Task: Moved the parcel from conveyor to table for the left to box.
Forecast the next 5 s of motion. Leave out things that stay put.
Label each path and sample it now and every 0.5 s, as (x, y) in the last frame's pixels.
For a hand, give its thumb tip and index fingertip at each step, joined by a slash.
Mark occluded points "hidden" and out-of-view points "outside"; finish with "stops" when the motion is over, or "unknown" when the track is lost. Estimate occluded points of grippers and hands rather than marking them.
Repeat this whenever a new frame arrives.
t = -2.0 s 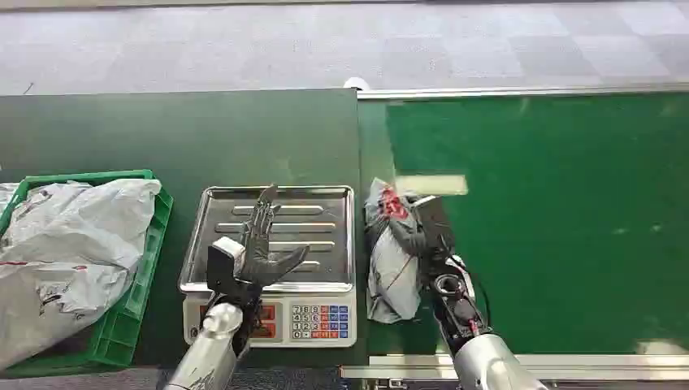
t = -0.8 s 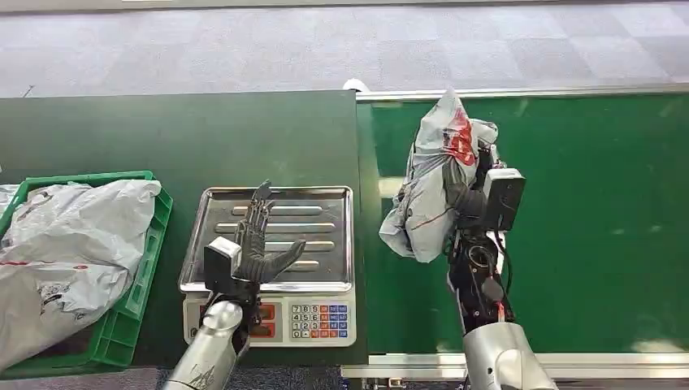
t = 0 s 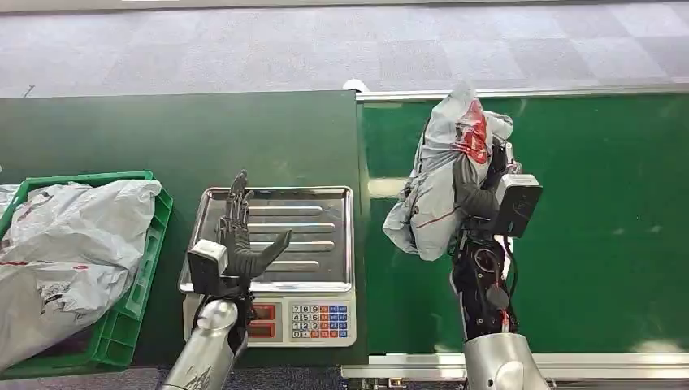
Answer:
grey plastic parcel with red print: (445, 176) (441, 173) (440, 172) (440, 172) (440, 172) (440, 172) (440, 172) (440, 172) (432, 171) (423, 170) (384, 182)
left robot hand: (291, 231)/(244, 171) (268, 219)/(208, 165) (267, 218)/(206, 164) (267, 218)/(206, 164) (267, 218)/(206, 164) (267, 218)/(206, 164) (267, 218)/(206, 164) (267, 218)/(206, 164) (270, 220)/(209, 166) (272, 222)/(213, 169) (268, 221)/(264, 203)
right robot hand: (461, 156)/(491, 137) (461, 155)/(493, 134) (461, 154)/(493, 133) (461, 154)/(493, 133) (461, 154)/(493, 133) (461, 154)/(493, 133) (461, 154)/(493, 133) (461, 154)/(493, 133) (446, 159)/(477, 132) (431, 165)/(462, 131) (409, 171)/(431, 127)

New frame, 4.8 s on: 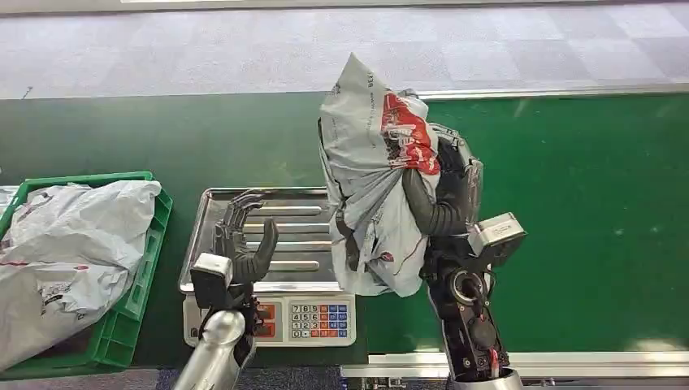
grey plastic parcel with red print: (381, 183) (389, 180) (391, 179) (391, 179) (397, 180) (406, 182) (414, 181) (420, 178) stops
left robot hand: (270, 220)/(262, 196) (265, 222)/(268, 214) (267, 225)/(275, 223) (270, 226)/(279, 225) (271, 224)/(257, 209) (271, 219)/(221, 181) (258, 217)/(191, 173) (235, 216)/(164, 179) (222, 214)/(146, 182) stops
right robot hand: (410, 170)/(431, 126) (408, 172)/(431, 128) (406, 172)/(431, 128) (406, 172)/(430, 128) (411, 171)/(436, 130) (420, 170)/(447, 135) (429, 167)/(457, 135) (440, 164)/(468, 132) (447, 163)/(475, 130) stops

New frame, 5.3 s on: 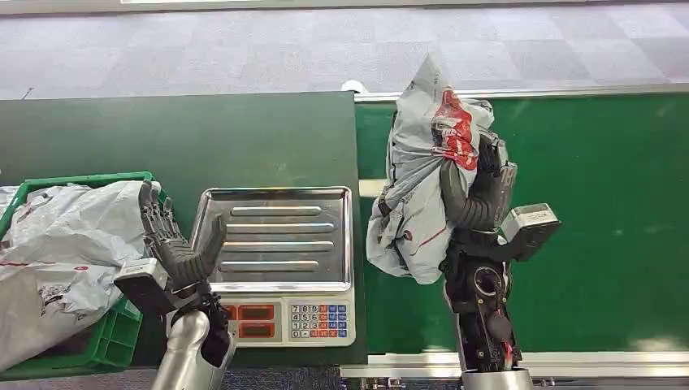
grey plastic parcel with red print: (424, 176) (425, 176) (426, 176) (392, 202) (334, 247) (303, 267) (335, 235) (355, 214) stops
left robot hand: (221, 214)/(145, 182) (221, 214)/(145, 182) (221, 214)/(145, 182) (221, 213)/(144, 181) (221, 210)/(141, 178) (222, 210)/(139, 178) (214, 212)/(131, 182) (205, 214)/(121, 185) stops
right robot hand: (448, 163)/(477, 130) (449, 162)/(478, 130) (450, 162)/(479, 130) (407, 184)/(430, 152) (336, 221)/(348, 188) (303, 232)/(309, 200) (346, 195)/(355, 169) (371, 175)/(382, 153) stops

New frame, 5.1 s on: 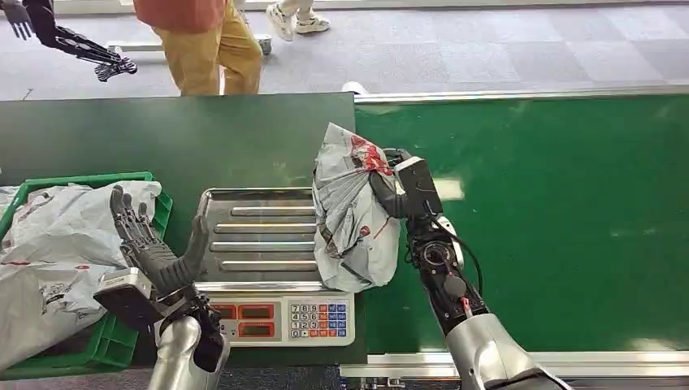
grey plastic parcel with red print: (356, 211) (356, 211) (350, 217) (320, 246) (317, 248) (318, 244) (320, 241) (320, 241) (320, 241) (319, 239) (318, 233)
left robot hand: (201, 214)/(117, 185) (201, 214)/(117, 185) (202, 214)/(118, 185) (205, 212)/(119, 183) (210, 212)/(129, 182) (214, 214)/(137, 180) (216, 216)/(140, 182) (226, 218)/(153, 182) (273, 232)/(210, 181) (328, 250)/(292, 187) (334, 250)/(333, 205)
right robot hand: (372, 173)/(383, 152) (372, 173)/(383, 152) (361, 185)/(370, 162) (305, 243)/(305, 214) (301, 245)/(299, 214) (302, 238)/(303, 195) (311, 229)/(320, 172) (344, 204)/(369, 148) (396, 170)/(447, 120) (413, 159)/(469, 116) (399, 156)/(452, 111)

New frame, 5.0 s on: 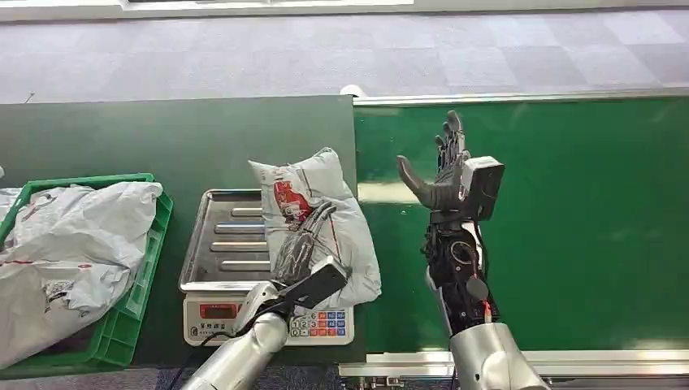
grey plastic parcel with red print: (318, 233) (315, 232) (314, 231) (312, 231) (312, 231) (309, 230) (296, 225) (282, 221) (273, 219) stops
left robot hand: (334, 250)/(333, 205) (329, 246)/(328, 201) (325, 239)/(323, 212) (322, 234)/(319, 220) (322, 234)/(319, 220) (319, 233)/(314, 219) (303, 228)/(293, 213) (286, 224)/(272, 208) (275, 221)/(258, 205) (269, 222)/(253, 205) (267, 221)/(252, 203)
right robot hand: (399, 156)/(452, 111) (396, 156)/(450, 111) (390, 159)/(439, 113) (385, 162)/(430, 115) (384, 162)/(429, 116) (384, 162)/(429, 116) (385, 161)/(430, 116) (386, 161)/(431, 116) (390, 160)/(436, 116) (398, 159)/(445, 118) (403, 159)/(451, 119)

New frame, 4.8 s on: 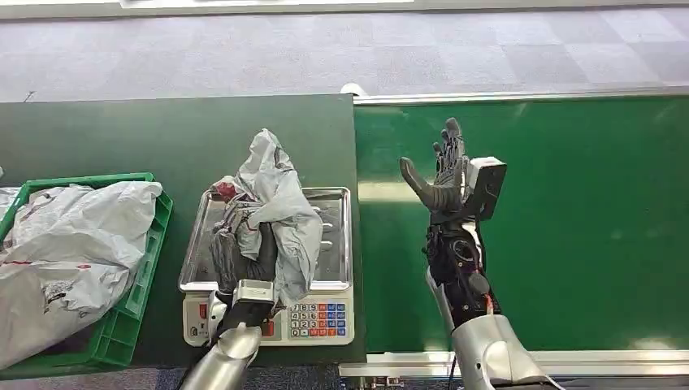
grey plastic parcel with red print: (269, 220) (271, 216) (254, 157) (246, 148) (209, 143) (177, 142) (144, 141) (87, 153) (17, 217) (0, 257) (0, 268)
large white plastic parcel: (64, 269) (64, 269) (64, 269) (64, 269) (64, 270) (64, 271) (64, 273) (64, 277) (76, 285) (82, 293) (81, 297)
left robot hand: (266, 222)/(251, 205) (268, 219)/(253, 201) (251, 160)/(238, 141) (244, 151)/(231, 131) (213, 146)/(204, 125) (178, 140)/(165, 121) (144, 134)/(126, 117) (85, 163)/(62, 144) (29, 250)/(0, 227) outside outside
right robot hand: (403, 158)/(451, 119) (404, 159)/(451, 119) (404, 171)/(450, 131) (409, 174)/(456, 133) (414, 181)/(461, 140) (416, 183)/(463, 142) (418, 185)/(465, 144) (419, 188)/(466, 147) (417, 192)/(465, 150) (412, 186)/(459, 145) (412, 187)/(459, 147)

